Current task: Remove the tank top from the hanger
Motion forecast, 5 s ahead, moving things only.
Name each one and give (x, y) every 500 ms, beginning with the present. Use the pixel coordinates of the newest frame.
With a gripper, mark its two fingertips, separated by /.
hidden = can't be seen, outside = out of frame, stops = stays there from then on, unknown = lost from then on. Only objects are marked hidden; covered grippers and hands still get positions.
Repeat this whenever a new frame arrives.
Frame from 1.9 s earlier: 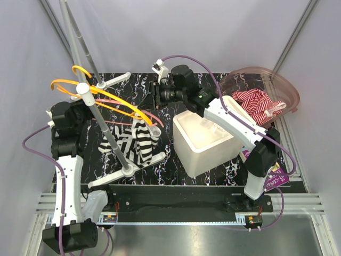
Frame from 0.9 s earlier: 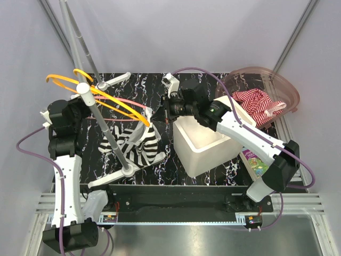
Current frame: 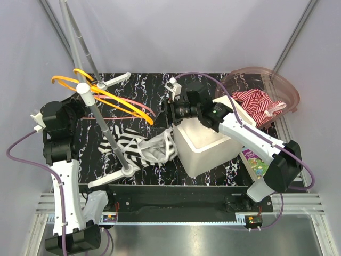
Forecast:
black and white striped tank top: (140, 147) (144, 151) stops
pink hanger: (113, 107) (115, 109) (116, 109) (117, 111) (120, 98) (113, 85) (99, 80) (84, 72) (78, 64) (78, 65) (85, 71)
robot's left gripper: (79, 92)/(79, 91) (82, 93)/(82, 93) (86, 94)/(85, 94) (85, 97)/(85, 96) (94, 112)/(87, 101) (104, 140)/(101, 130) (111, 158)/(112, 148) (113, 163)/(115, 153) (114, 164)/(117, 154) stops
robot's right gripper: (151, 126)/(159, 123) (153, 100)/(163, 95) (147, 118)/(152, 111) (145, 120)/(145, 119) (154, 106)/(154, 106) (150, 92)/(150, 91) (136, 92)/(137, 91) (125, 82)/(126, 80) (118, 79)/(118, 77) (123, 76)/(124, 75) (129, 87)/(130, 86)

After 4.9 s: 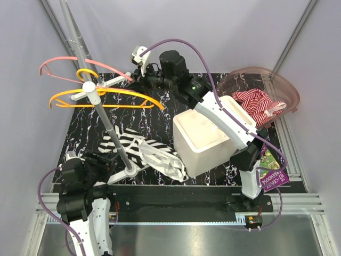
black and white striped tank top: (145, 153) (145, 153) (145, 153) (145, 153) (149, 151) (144, 137) (141, 130) (138, 130) (137, 130) (142, 131) (162, 110)
pink hanger: (84, 70) (92, 75) (97, 76) (91, 79) (91, 80) (91, 83) (90, 81) (90, 79) (91, 79) (94, 78) (97, 78)
yellow hanger: (106, 98) (103, 102) (106, 102) (98, 103) (95, 108) (97, 111) (93, 108) (93, 107) (95, 107) (97, 106) (97, 104)
robot's left gripper: (114, 165)/(117, 154) (113, 167)/(116, 153) (116, 165)/(119, 149) (123, 163)/(128, 149) (128, 143)/(128, 143) (128, 114)/(128, 114) (129, 109)/(129, 109) (130, 111)/(130, 111) (134, 113)/(134, 113) (137, 116)/(136, 114) (132, 131)/(129, 122)
robot's right gripper: (128, 86)/(129, 85) (132, 95)/(142, 80) (166, 96)/(184, 88) (176, 103)/(194, 96) (185, 97)/(203, 93) (168, 93)/(183, 89) (145, 117)/(156, 109) (139, 130)/(149, 119) (131, 128)/(139, 118) (139, 127)/(139, 127) (163, 98)/(164, 98)

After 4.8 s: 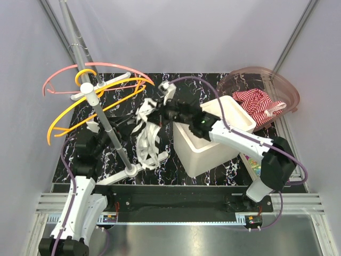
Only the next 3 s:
black and white striped tank top: (146, 132) (190, 80) (242, 61) (270, 81) (266, 92) (265, 94) (265, 94)
yellow hanger: (97, 105) (98, 105) (102, 106) (104, 106) (107, 106) (106, 107) (104, 108)
robot's left gripper: (135, 123)/(132, 115) (132, 138)/(130, 129) (127, 140)/(129, 130) (122, 144)/(126, 133) (120, 144)/(126, 134) (121, 144)/(126, 134) (119, 145)/(124, 132)
robot's right gripper: (147, 117)/(147, 117) (189, 67)/(189, 67) (255, 38)/(255, 38) (271, 63)/(283, 71) (262, 71)/(277, 84) (244, 71)/(262, 82) (246, 99)/(265, 110)

